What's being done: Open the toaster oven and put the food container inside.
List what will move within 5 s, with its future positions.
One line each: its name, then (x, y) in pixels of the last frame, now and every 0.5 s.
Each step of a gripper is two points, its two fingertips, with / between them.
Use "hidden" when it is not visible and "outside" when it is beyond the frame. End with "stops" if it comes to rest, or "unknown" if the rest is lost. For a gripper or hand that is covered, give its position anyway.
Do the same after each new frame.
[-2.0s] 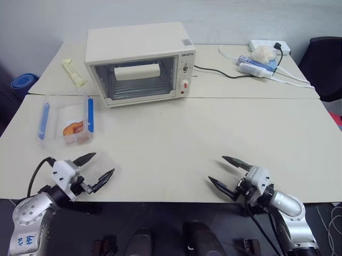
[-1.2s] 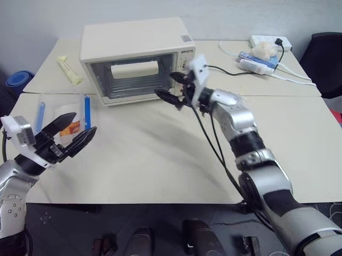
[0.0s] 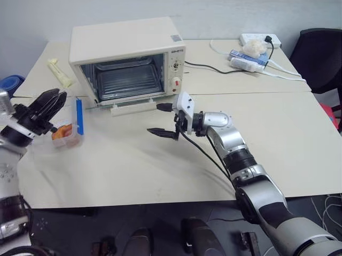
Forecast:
glass toaster oven door with white handle: (131, 102) (133, 107) (143, 115) (147, 117) stops
clear food container with blue clips: (57, 121) (57, 121) (65, 117) (69, 116) (75, 116) (73, 117) (74, 115) (67, 108) (56, 104) (113, 111) (142, 99)
left gripper: (59, 89)/(66, 92) (105, 100)/(107, 102) (122, 123)/(123, 125) (74, 146)/(85, 143) (13, 170)/(36, 162) (58, 122)/(56, 147) (70, 118)/(69, 133) (57, 121)/(58, 129) (35, 118)/(37, 120) (82, 114)/(83, 117) (114, 98)/(115, 100)
right gripper: (156, 106)/(146, 129) (157, 111)/(150, 134) (207, 135)/(198, 157) (208, 125)/(197, 150) (205, 114)/(193, 141) (203, 122)/(194, 150) (205, 126)/(197, 154) (206, 122)/(196, 150) (206, 121)/(196, 148) (210, 123)/(198, 149) (217, 125)/(201, 151)

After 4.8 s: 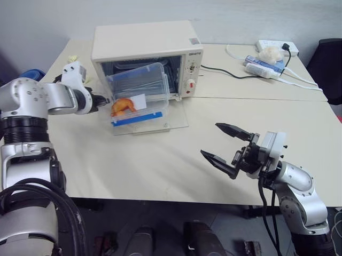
glass toaster oven door with white handle: (149, 117) (149, 117) (149, 117) (148, 117) (144, 117) (140, 117) (139, 117) (137, 118) (135, 118) (133, 119) (130, 104)
clear food container with blue clips: (137, 96) (150, 102) (148, 104) (146, 106) (140, 97) (132, 83) (129, 81) (127, 80) (124, 79) stops
left gripper: (108, 99)/(109, 101) (123, 95)/(123, 98) (109, 116)/(111, 120) (111, 128)/(114, 132) (125, 115)/(126, 117) (122, 97)/(124, 99) (122, 102)/(124, 105) (119, 105)/(120, 107) (115, 107)/(116, 109) (96, 117)/(104, 124) (71, 113)/(87, 121)
right gripper: (215, 124)/(200, 150) (220, 126)/(203, 151) (201, 132)/(192, 147) (182, 131)/(180, 137) (168, 111)/(168, 114) (163, 97)/(162, 99) (159, 112)/(158, 114) (169, 108)/(169, 110) (180, 104)/(180, 106) (175, 113)/(175, 116) (164, 101)/(163, 103)

